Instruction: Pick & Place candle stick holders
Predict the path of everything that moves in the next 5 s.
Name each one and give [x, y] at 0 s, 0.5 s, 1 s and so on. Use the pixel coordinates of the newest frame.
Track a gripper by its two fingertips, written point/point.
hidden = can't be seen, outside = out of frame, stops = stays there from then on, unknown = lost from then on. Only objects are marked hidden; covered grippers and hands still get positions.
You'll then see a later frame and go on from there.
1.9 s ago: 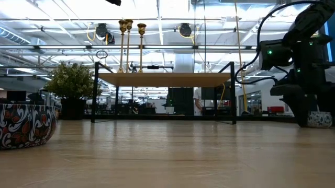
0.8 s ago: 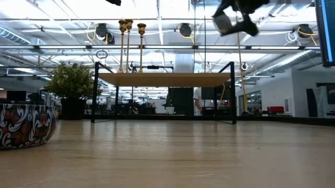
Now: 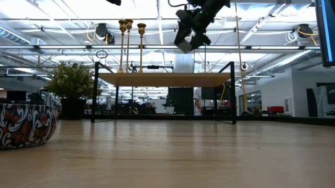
blue and white patterned candle tin: [185, 46] [182, 63] [183, 68] [182, 69] [181, 70] [178, 72] [174, 73] stops
robot's left gripper: [121, 6]/[122, 5] [121, 6]/[122, 5] [124, 3]/[124, 3] [124, 3]/[124, 3] [124, 3]/[124, 3] [124, 3]/[124, 3] [124, 3]/[124, 3] [124, 3]/[125, 3] [97, 21]/[98, 21] [72, 39]/[73, 39] [40, 66]/[52, 71]
robot's right gripper: [175, 47]/[184, 54] [176, 65]/[184, 70] [177, 72]/[186, 76] [175, 70]/[183, 75] [173, 72]/[182, 77] [169, 75]/[177, 80] [168, 75]/[178, 80] [171, 62]/[181, 68] [197, 33]/[205, 43] [216, 15]/[223, 28] [218, 13]/[225, 26]

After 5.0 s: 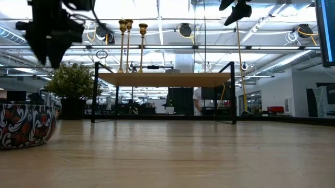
robot's left gripper: [40, 66]/[52, 71] [34, 69]/[51, 79] [44, 77]/[61, 85] [43, 91]/[60, 99] [36, 98]/[55, 104] [38, 106]/[59, 111] [37, 109]/[58, 114] [32, 117]/[53, 121] [29, 119]/[50, 123] [26, 119]/[46, 122] [24, 102]/[45, 104]

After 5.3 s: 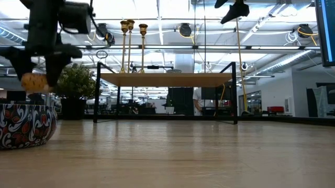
orange patterned candle tin: [36, 83] [59, 45] [97, 35] [135, 24] [173, 13] [172, 12] [172, 10] [174, 9] [179, 11] [182, 11] [182, 12]
robot's left gripper: [27, 89]/[49, 89] [56, 58]/[78, 49] [113, 40]/[131, 26] [159, 30]/[178, 16] [167, 23]/[186, 11] [167, 21]/[185, 11] [167, 17]/[183, 10] [172, 9]/[188, 3] [175, 15]/[191, 8] [178, 17]/[193, 9] [179, 17]/[194, 9]
robot's right gripper: [214, 11]/[221, 24] [209, 7]/[216, 21] [207, 11]/[213, 24] [215, 18]/[218, 29] [208, 33]/[211, 42] [191, 27]/[198, 39] [192, 10]/[189, 24] [187, 5]/[189, 26] [193, 5]/[185, 18] [192, 4]/[183, 13] [189, 7]/[178, 16]

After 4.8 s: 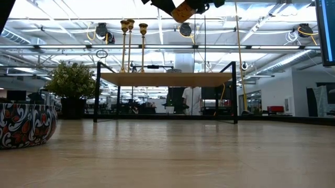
orange patterned candle tin: [184, 11] [178, 14] [176, 12] [173, 13] [173, 13] [173, 14] [173, 15] [173, 16] stops
robot's left gripper: [180, 16]/[195, 8] [178, 18]/[193, 10] [172, 16]/[187, 11] [171, 16]/[185, 13] [171, 16]/[185, 13] [171, 17]/[185, 14] [171, 17]/[185, 14] [171, 17]/[185, 14] [171, 17]/[187, 12] [171, 18]/[186, 13] [169, 21]/[183, 17]
robot's right gripper: [191, 5]/[181, 15] [188, 8]/[177, 18] [186, 10]/[183, 28] outside/[183, 22] [176, 1]/[180, 27] [175, 4]/[180, 29] [171, 12]/[177, 36] [171, 15]/[176, 33] [174, 23]/[176, 30] [175, 22]/[175, 23] [175, 17]/[175, 18]

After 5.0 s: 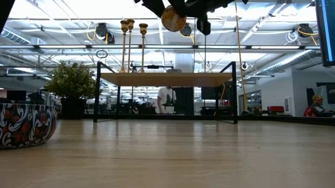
orange patterned candle tin: [173, 19] [172, 16] [171, 14] [170, 11] [178, 5] [181, 3] [184, 2] [186, 3] [187, 5] [189, 15] [196, 33]
robot's left gripper: [169, 21]/[183, 17] [164, 18]/[178, 16] [164, 16]/[177, 15] [166, 11]/[180, 11] [173, 3]/[187, 2] outside [179, 1]/outside [180, 3]/outside [173, 10]/[188, 9] [163, 9]/[177, 8] [159, 11]/[174, 8]
robot's right gripper: [175, 17]/[175, 18] [177, 17]/[178, 21] [181, 21]/[184, 38] [181, 10]/[183, 32] [181, 4]/[182, 27] [179, 5]/[178, 29] [180, 3]/[178, 21] [180, 8]/[179, 15] [181, 14]/[180, 16] [183, 24]/[183, 24] [193, 41]/[193, 42]

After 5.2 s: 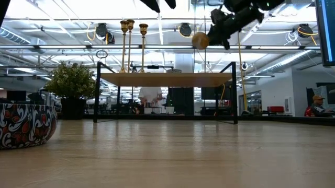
orange patterned candle tin: [200, 41] [200, 55] [199, 64] [198, 71] [195, 73] stops
robot's left gripper: [159, 12]/[174, 8] [159, 11]/[175, 5] [159, 7]/[176, 0] [160, 5]/outside [160, 4]/outside [157, 5]/outside [124, 20]/[141, 5] [63, 37]/[81, 17] [36, 77]/[52, 68] [15, 88]/[36, 75] [26, 91]/[49, 78]
robot's right gripper: [199, 46]/[199, 46] [199, 54]/[199, 54] [198, 64]/[198, 64] [197, 70]/[197, 70] [193, 67]/[194, 66] [194, 47]/[196, 46] [216, 12]/[218, 14] [221, 12]/[223, 15] stops

